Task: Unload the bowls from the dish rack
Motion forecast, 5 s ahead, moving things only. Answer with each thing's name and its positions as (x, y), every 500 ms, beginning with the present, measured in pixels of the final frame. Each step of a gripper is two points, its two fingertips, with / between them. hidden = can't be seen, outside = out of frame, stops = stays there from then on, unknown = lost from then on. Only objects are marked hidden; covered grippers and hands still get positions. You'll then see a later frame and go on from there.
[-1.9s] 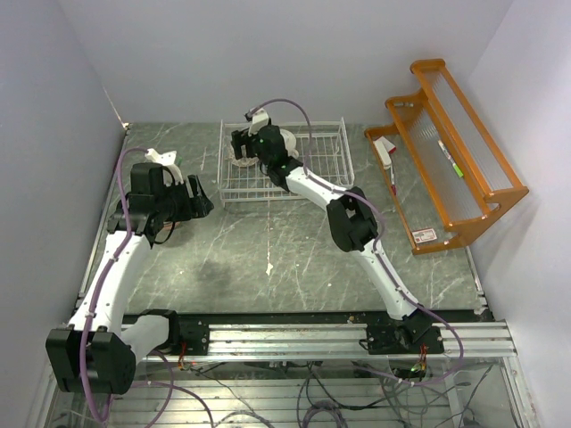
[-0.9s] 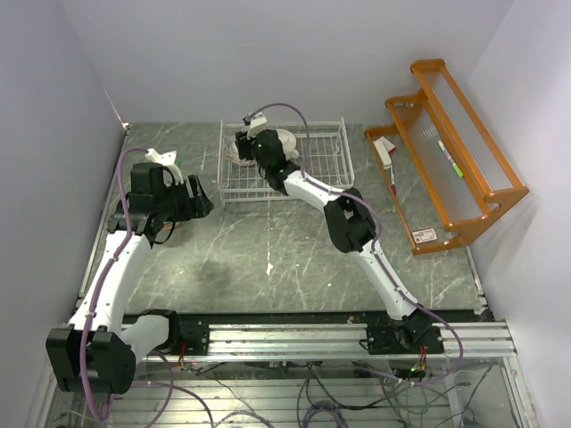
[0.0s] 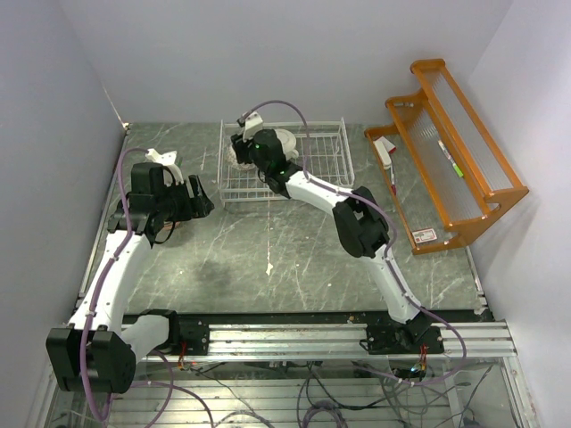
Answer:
brown patterned bowl: (242, 157) (257, 160) (294, 157) (307, 186) (291, 215) (279, 222) (278, 221) (276, 223) (275, 224) stops
robot's left gripper: (190, 209)/(212, 205) (188, 209)/(211, 206) (187, 210)/(209, 206) (196, 207)/(216, 201) (217, 203)/(228, 197) (228, 209)/(238, 205) (254, 224)/(258, 223) (261, 231)/(264, 229) (264, 231)/(266, 229) (268, 230)/(269, 228) (270, 228)/(270, 228)
robot's right gripper: (234, 146)/(247, 139) (251, 148)/(265, 143) (298, 142)/(309, 140) (315, 176)/(322, 174) (303, 203)/(307, 202) (286, 209)/(290, 207) (286, 208)/(290, 206) (283, 210)/(288, 208) stops

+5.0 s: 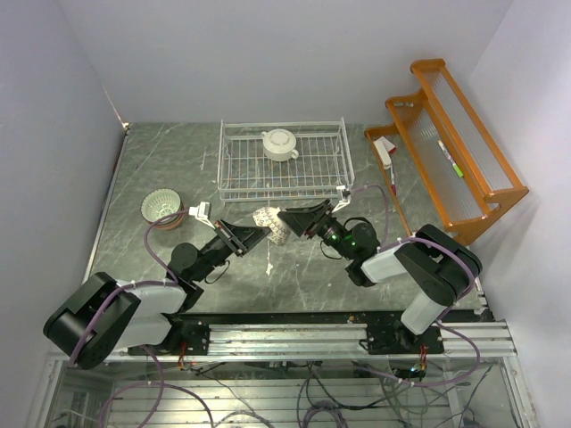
brown patterned bowl: (271, 225) (267, 224) (262, 228) (245, 210) (216, 207) (177, 201) (166, 201) (163, 205) stops
robot's left gripper: (270, 228)/(270, 228) (269, 225)/(269, 225) (266, 229)/(266, 229) (258, 208)/(258, 208) (236, 209)/(236, 209) (195, 201)/(195, 201) (176, 198)/(176, 198) (178, 204)/(178, 204) (172, 204)/(181, 204) (166, 199)/(181, 197) (182, 188)/(198, 185)
robot's right gripper: (279, 212)/(284, 209) (279, 210)/(283, 208) (287, 210)/(294, 207) (309, 205)/(317, 204) (311, 206)/(319, 206) (313, 206)/(321, 207) (315, 206)/(321, 208) (316, 208)/(323, 210) (315, 210)/(322, 212) (314, 211)/(321, 214) (310, 207)/(317, 208)

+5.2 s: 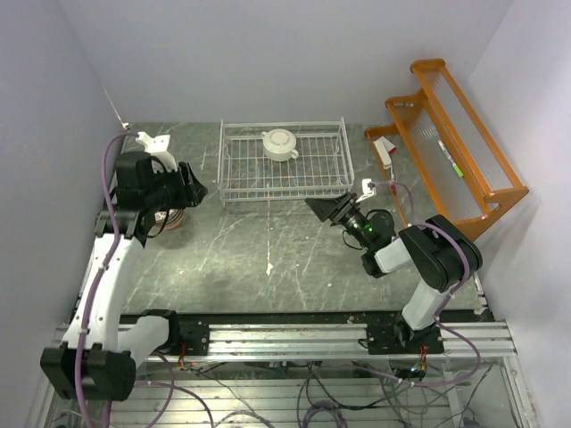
white two-handled bowl: (280, 144) (280, 144) (280, 144) (280, 144) (279, 144) (277, 144) (275, 145) (278, 152) (287, 141) (295, 143) (304, 174)
robot's left gripper: (191, 190)/(206, 189) (202, 201)/(217, 201) (203, 201)/(217, 202) (204, 201)/(217, 202) (204, 202)/(218, 203) (206, 202)/(216, 203) (206, 202)/(216, 203) (207, 203)/(216, 203) (207, 203)/(216, 203) (215, 198)/(223, 199) (222, 190)/(226, 193)
robot's right gripper: (307, 198)/(314, 198) (292, 159)/(302, 154) (278, 136)/(292, 131) (284, 154)/(297, 148) (286, 160)/(298, 153) (287, 157)/(293, 152) (287, 158)/(288, 157) (290, 164)/(292, 163) (296, 154)/(298, 153) (304, 162)/(306, 161) (314, 197)/(315, 196)

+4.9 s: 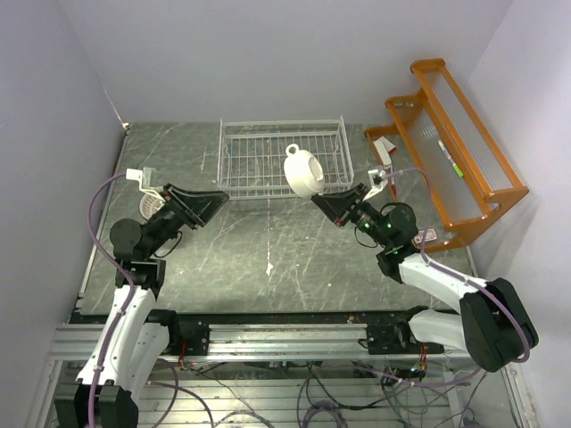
white two-handled bowl: (304, 173) (301, 180) (289, 189) (283, 191) (281, 192) (280, 193) (278, 193) (269, 197) (242, 218) (225, 228) (219, 233)
robot's left gripper: (222, 191)/(226, 194) (258, 200)/(257, 205) (273, 201)/(272, 205) (274, 197)/(274, 202) (277, 197)/(277, 199) (278, 200)/(278, 200) (285, 193)/(285, 193) (277, 200)/(277, 200) (258, 217)/(258, 217) (241, 228)/(241, 228) (238, 234)/(238, 234)
robot's right gripper: (314, 196)/(315, 195) (308, 206)/(309, 204) (299, 214)/(299, 212) (293, 215)/(294, 214) (289, 216)/(289, 215) (287, 216)/(288, 214) (291, 216)/(295, 206) (299, 210)/(307, 203) stops

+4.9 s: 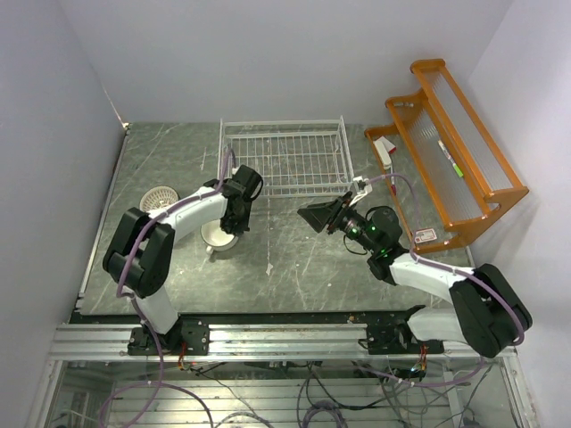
robot's left gripper: (238, 234)/(238, 234) (238, 234)/(238, 234) (236, 230)/(241, 230) (234, 210)/(239, 210) (219, 190)/(225, 190) (215, 194)/(220, 194) (219, 196)/(223, 196) (217, 197)/(221, 197) (200, 198)/(229, 201) (186, 209)/(218, 212) (172, 220)/(204, 220)
robot's right gripper: (299, 210)/(308, 206) (299, 211)/(307, 208) (300, 211)/(307, 208) (300, 212)/(308, 209) (315, 207)/(328, 204) (361, 215)/(383, 215) (383, 222)/(415, 229) (381, 234)/(414, 239) (383, 226)/(416, 232) stops

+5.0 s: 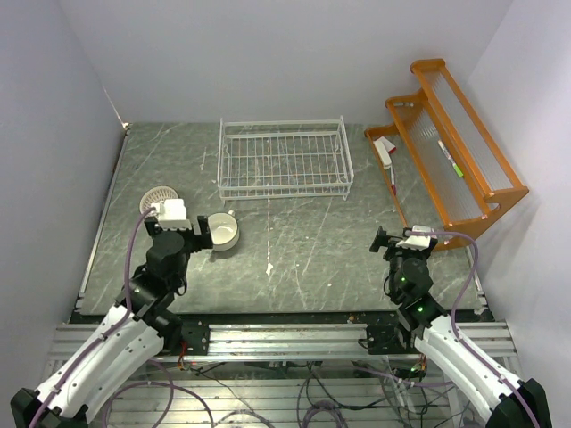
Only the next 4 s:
robot's left gripper: (172, 221)/(204, 220) (162, 228)/(193, 225) (159, 236)/(190, 232) (156, 241)/(186, 236) stops

